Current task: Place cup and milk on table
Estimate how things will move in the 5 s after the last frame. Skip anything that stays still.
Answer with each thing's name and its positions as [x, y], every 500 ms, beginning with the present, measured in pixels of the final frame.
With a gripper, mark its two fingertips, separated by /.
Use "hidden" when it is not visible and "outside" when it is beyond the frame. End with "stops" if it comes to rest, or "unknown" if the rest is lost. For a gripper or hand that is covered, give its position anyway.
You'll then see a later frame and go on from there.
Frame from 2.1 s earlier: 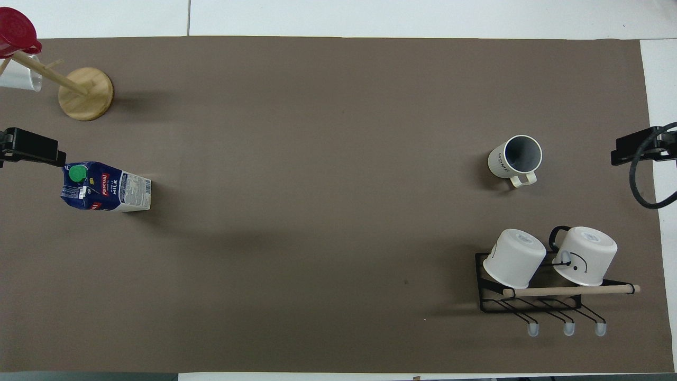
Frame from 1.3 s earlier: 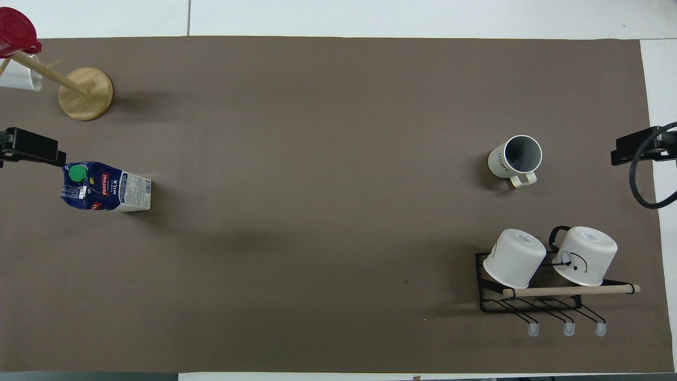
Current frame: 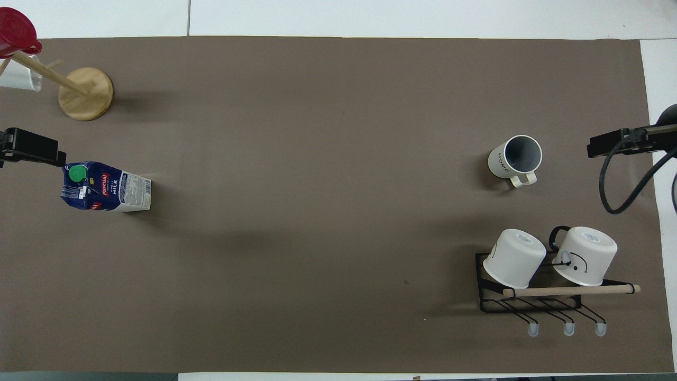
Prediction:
white mug with dark interior: [515, 160] [515, 160] [515, 160] [511, 155] [491, 148] [428, 144] [368, 163] [359, 173] [365, 170] stops
blue milk carton: [106, 187] [106, 187] [106, 187] [106, 187] [106, 187] [106, 187] [106, 187] [106, 187] [106, 187] [133, 176] [175, 159]
robot's left gripper: [58, 159]/outside [58, 159]/outside [58, 159]/outside [58, 159]/outside [58, 159]/outside [58, 159]/outside [84, 156]/[31, 158] [96, 168]/[50, 172] [107, 176]/[66, 180] [92, 166]/[73, 168] [158, 146]/[138, 148]
robot's right gripper: [649, 146]/[593, 151] [583, 119]/[540, 132] [556, 127]/[520, 142] [534, 136]/[513, 144] [520, 137]/[518, 138] [440, 132]/[438, 133] [377, 155]/[375, 156] [376, 163]/[374, 164] [392, 155]/[375, 162] [470, 116]/[427, 123] [576, 129]/[526, 128]

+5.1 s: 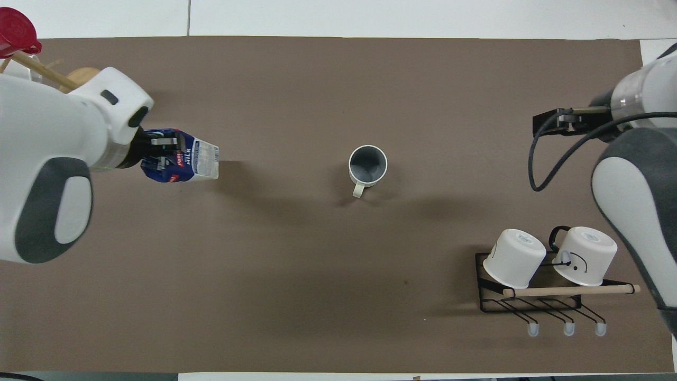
blue milk carton: [180, 157] [275, 160] hidden hidden hidden hidden [320, 166] stops
robot's left gripper: [174, 146]/[153, 148] [293, 150]/[274, 153] [321, 161]/[303, 163] [328, 164]/[310, 166] [328, 162]/[309, 167] [338, 146]/[293, 158] [288, 140]/[241, 150] [147, 135]/[93, 139] [72, 133]/[16, 139] [55, 132]/outside [52, 135]/outside
robot's right gripper: [589, 132]/[538, 131] outside/[622, 150] outside/[617, 154] [676, 161]/[613, 155] [664, 163]/[601, 158] stops

